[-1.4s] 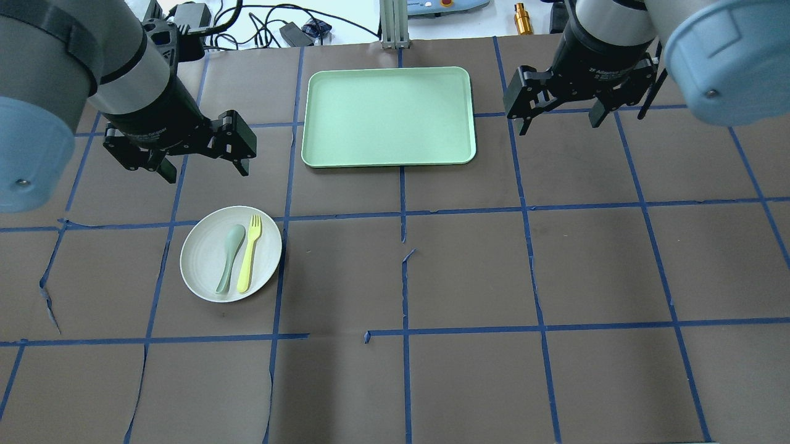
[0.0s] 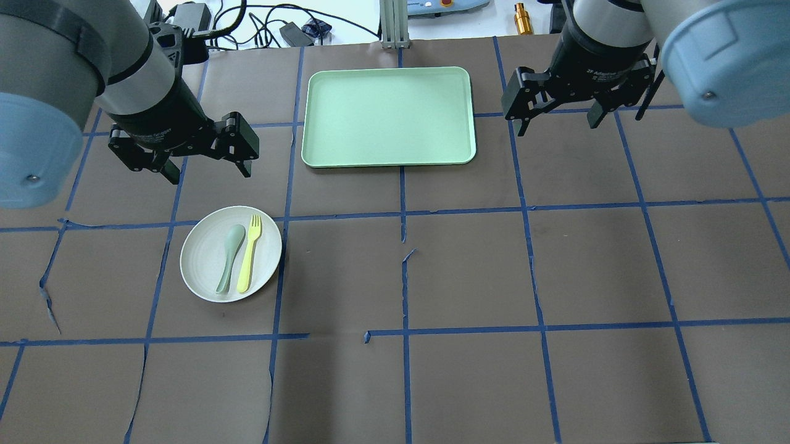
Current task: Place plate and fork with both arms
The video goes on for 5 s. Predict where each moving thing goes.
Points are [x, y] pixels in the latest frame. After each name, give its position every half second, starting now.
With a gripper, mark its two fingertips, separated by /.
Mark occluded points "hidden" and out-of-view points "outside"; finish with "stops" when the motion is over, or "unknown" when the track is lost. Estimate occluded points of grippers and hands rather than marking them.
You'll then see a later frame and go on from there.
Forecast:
white round plate: [231, 254] [231, 254] [231, 254] [231, 254] [231, 254] [231, 252] [231, 248] [231, 243] [234, 225] [238, 200] [286, 146]
yellow plastic fork: [249, 253] [249, 253] [249, 253] [249, 253] [249, 253] [249, 251] [249, 247] [248, 242] [251, 224] [257, 199] [304, 147]
pale green spoon: [231, 257] [231, 257] [231, 257] [231, 257] [231, 257] [231, 255] [230, 252] [230, 248] [233, 230] [239, 205] [287, 153]
robot's left gripper: [181, 179]/[246, 171] [181, 179]/[246, 172] [180, 179]/[244, 172] [142, 209]/[196, 204] [150, 246]/[193, 241] [169, 253]/[198, 249] [181, 257]/[194, 255] [186, 254]/[188, 254] [184, 225]/[186, 224] [206, 195]/[207, 195] [241, 148]/[243, 148]

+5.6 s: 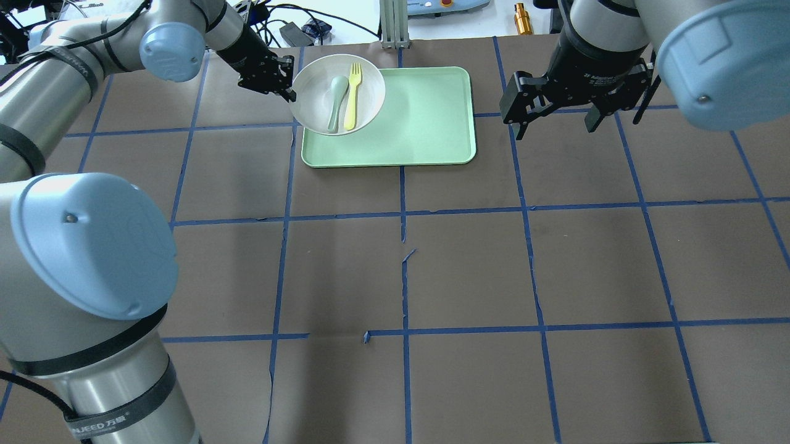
white round plate: [337, 94] [365, 96] [379, 100] stops
yellow plastic fork: [353, 96] [379, 97] [392, 102] stops
pale green spoon: [337, 102] [364, 102] [378, 106] stops
robot's left gripper: [290, 100]/[292, 99] [325, 101]/[327, 100] [337, 104]/[338, 104] [339, 103]/[341, 103] [329, 98]/[347, 91] [274, 105]/[313, 95] [209, 133]/[260, 128] [187, 145]/[246, 138] [191, 146]/[252, 139] stops
robot's right gripper: [520, 132]/[586, 126] [519, 135]/[585, 128] [519, 135]/[585, 129] [519, 135]/[585, 129] [519, 134]/[585, 128] [519, 134]/[585, 128] [519, 135]/[585, 128] [519, 135]/[585, 128] [511, 132]/[575, 125] [482, 98]/[537, 92] [433, 74]/[479, 71]

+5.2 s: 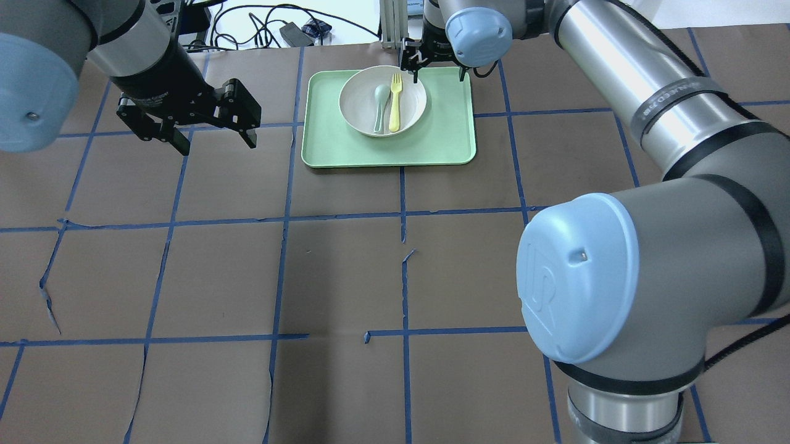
yellow plastic fork: [395, 102] [395, 102] [395, 102] [395, 102] [396, 102] [397, 102] [398, 98] [413, 92] [437, 96] [442, 106] [441, 110]
robot's right gripper: [420, 76]/[463, 75] [399, 92]/[434, 97] [390, 102]/[418, 107] [390, 109]/[412, 111] [391, 115]/[411, 116] [394, 116]/[409, 117] [396, 115]/[406, 116] [403, 102]/[413, 102] [438, 112]/[448, 111] [442, 123]/[452, 122] [438, 120]/[463, 117]

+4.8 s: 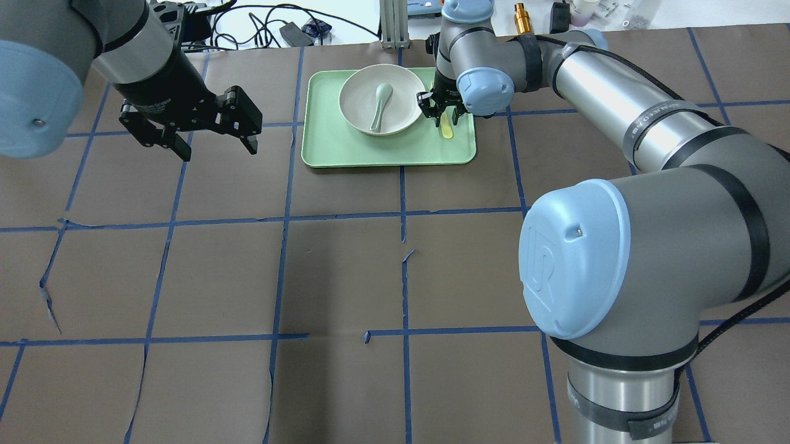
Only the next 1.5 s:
robot's right gripper: [441, 122]/[454, 121] [440, 117]/[481, 110] [483, 138]/[534, 128] [519, 159]/[580, 149]

